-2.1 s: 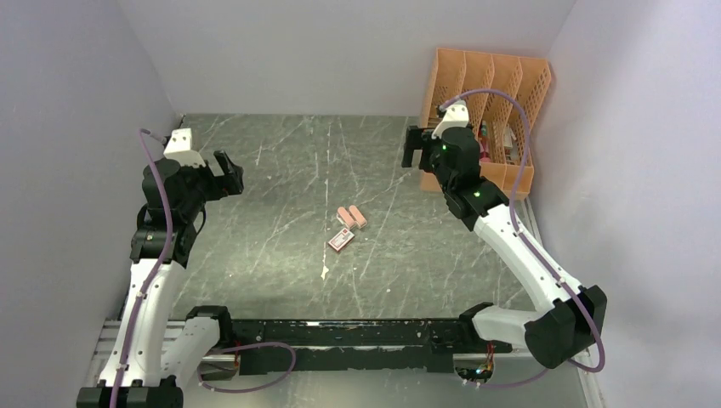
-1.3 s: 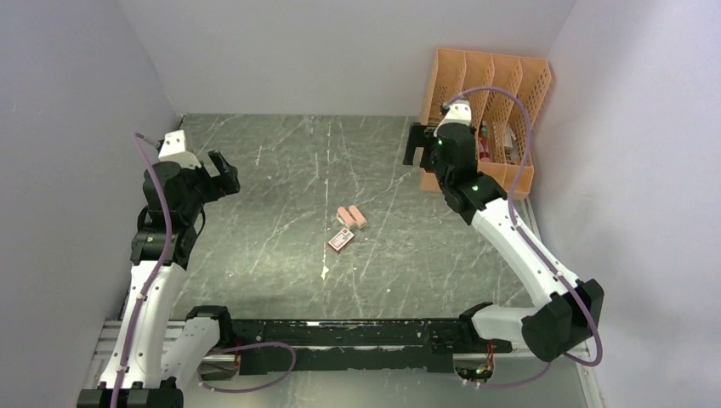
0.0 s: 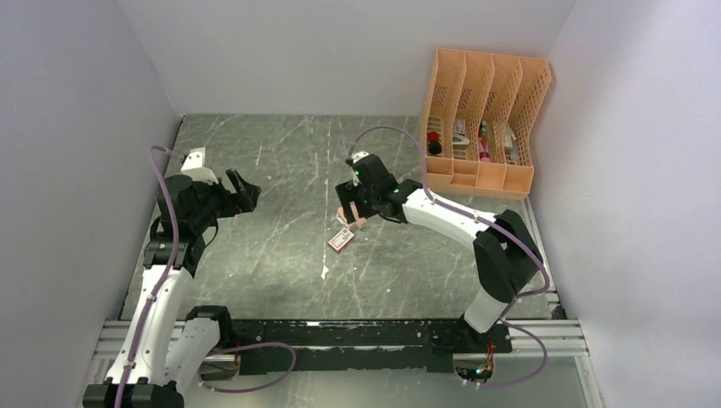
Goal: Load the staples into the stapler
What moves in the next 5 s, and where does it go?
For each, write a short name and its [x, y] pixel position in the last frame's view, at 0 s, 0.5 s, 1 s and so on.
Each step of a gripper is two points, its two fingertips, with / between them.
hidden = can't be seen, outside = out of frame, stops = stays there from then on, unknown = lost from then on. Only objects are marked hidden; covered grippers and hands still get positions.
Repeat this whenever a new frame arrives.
robot's left gripper: [231, 192]/[259, 188] [236, 198]/[262, 192] [239, 201]/[265, 194] [243, 203]/[268, 196] [248, 206]/[272, 199] [250, 207]/[274, 200] [251, 207]/[275, 201] [251, 207]/[275, 201] [251, 207]/[275, 201] [250, 203]/[277, 197] [255, 192]/[282, 190]
robot's right gripper: [345, 215]/[369, 205] [331, 234]/[357, 222] [332, 228]/[358, 219] [334, 222]/[357, 215] [339, 220]/[357, 214] [324, 228]/[340, 222] [321, 232]/[337, 226] [324, 234]/[343, 226] [329, 241]/[350, 233] [327, 245]/[349, 238] [331, 230]/[356, 223]

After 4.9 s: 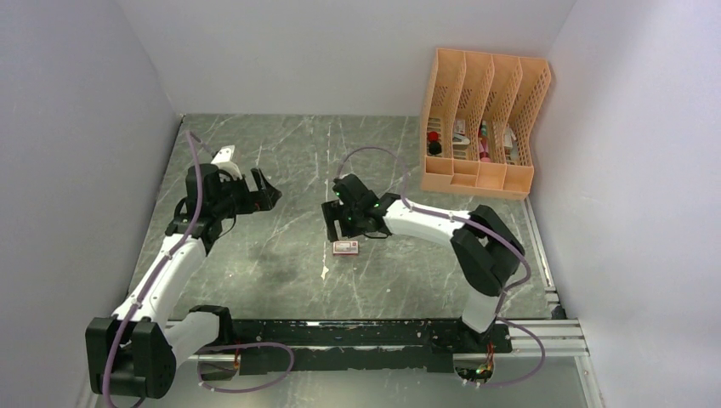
red and white staple box: [346, 248] [346, 248] [346, 248] [346, 248] [342, 254] [332, 260] hidden hidden [323, 257] stops
robot's left gripper: [254, 195]/[280, 193] [254, 184]/[281, 182] [252, 185]/[279, 184] [252, 189]/[279, 188] [252, 191]/[279, 190] [251, 192]/[279, 191] [244, 194]/[273, 192] [241, 188]/[271, 191] [263, 189]/[288, 196] [257, 197]/[283, 197] [259, 197]/[285, 197]
robot's right gripper: [329, 237]/[354, 230] [330, 238]/[353, 228] [329, 244]/[351, 233] [329, 248]/[352, 238] [324, 261]/[346, 250] [313, 282]/[336, 269] [296, 283]/[319, 269] [304, 281]/[326, 265] [341, 255]/[365, 247] [333, 255]/[357, 247] [320, 258]/[344, 246]

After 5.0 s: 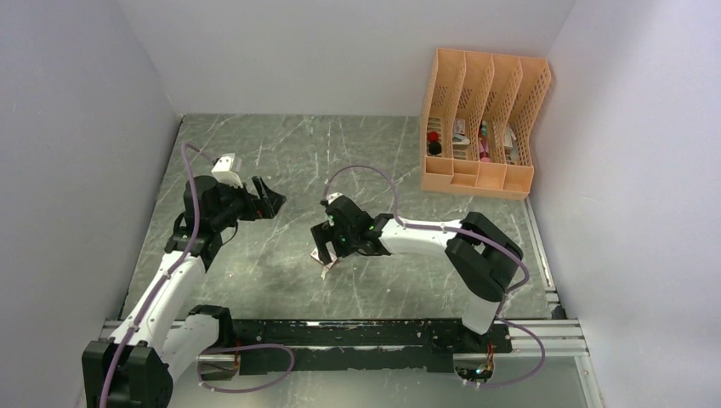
red and white staple box: [323, 257] [324, 258] [323, 255] [324, 252] [324, 251] [324, 251] [324, 251] [324, 251] [325, 251] [328, 254] [340, 257]
robot's left gripper: [259, 197]/[285, 197] [259, 197]/[285, 198] [260, 198]/[286, 199] [259, 198]/[285, 200] [265, 200]/[289, 205] [298, 223]/[316, 240] [315, 234]/[327, 257] [315, 241]/[323, 266] [315, 246]/[321, 265] [320, 249]/[322, 261] [331, 252]/[332, 263]
robot's right gripper: [320, 258]/[344, 246] [326, 268]/[349, 250] [332, 262]/[355, 245] [334, 257]/[359, 243] [346, 255]/[371, 245] [355, 245]/[381, 240] [363, 245]/[389, 242] [366, 246]/[391, 243] [366, 244]/[391, 242] [368, 243]/[394, 243] [375, 244]/[401, 245]

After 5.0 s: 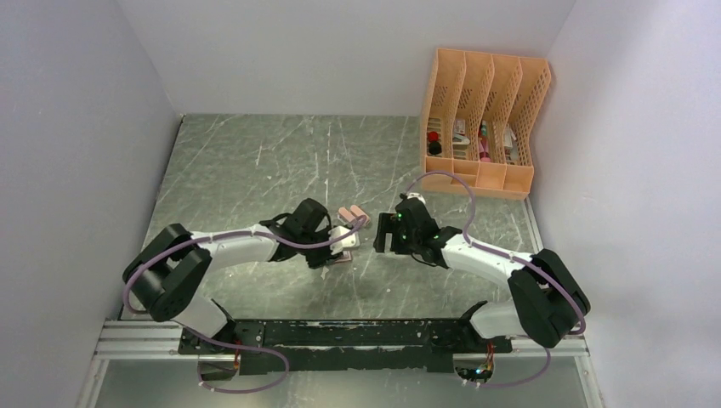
red and white staple box: [339, 257] [355, 260] [365, 261] stops
robot's left gripper: [332, 252]/[333, 263] [358, 255]/[359, 268] [358, 253]/[361, 273] [358, 257]/[360, 275] stops
robot's right gripper: [375, 244]/[401, 245] [398, 244]/[425, 250] [401, 248]/[427, 254] [396, 248]/[421, 252] [394, 248]/[419, 251] [393, 249]/[418, 252] [383, 251]/[408, 250] [376, 253]/[400, 249] [374, 254]/[395, 249] [378, 255]/[397, 251] [382, 255]/[400, 251]

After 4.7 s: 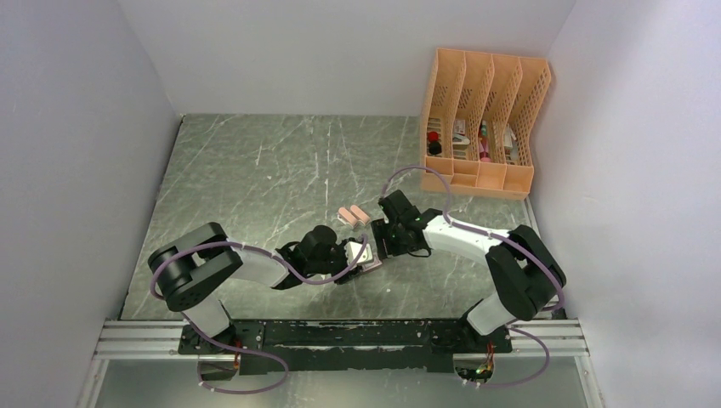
robot's right gripper: [380, 255]/[398, 251] [386, 255]/[401, 251] [389, 254]/[399, 252] [391, 254]/[396, 253] [392, 254]/[394, 253] [394, 253]/[395, 253] stops

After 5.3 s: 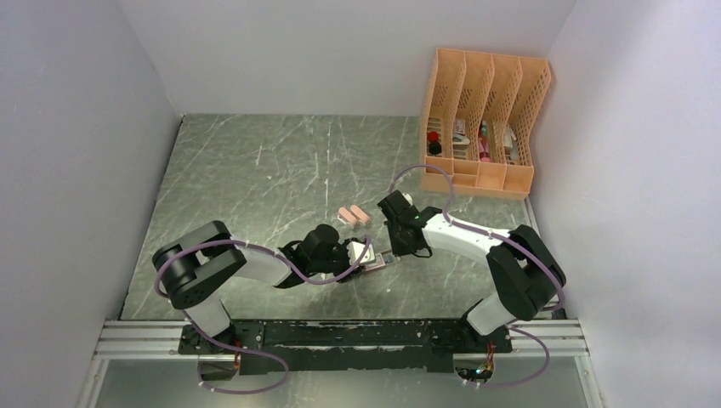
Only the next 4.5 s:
robot's left gripper: [363, 259]/[365, 273] [364, 259]/[366, 272] [364, 258]/[367, 272] [368, 253]/[370, 271] [358, 251]/[362, 279] [326, 213]/[343, 239] [289, 195]/[319, 206] [283, 201]/[313, 210] stops
robot's right gripper: [399, 252]/[401, 252] [392, 248]/[397, 248] [397, 245]/[405, 244] [404, 237]/[412, 237] [405, 237]/[413, 237] [388, 222]/[401, 221] [360, 207]/[371, 202] [354, 211]/[365, 205] [355, 216]/[364, 210] [358, 216]/[363, 212]

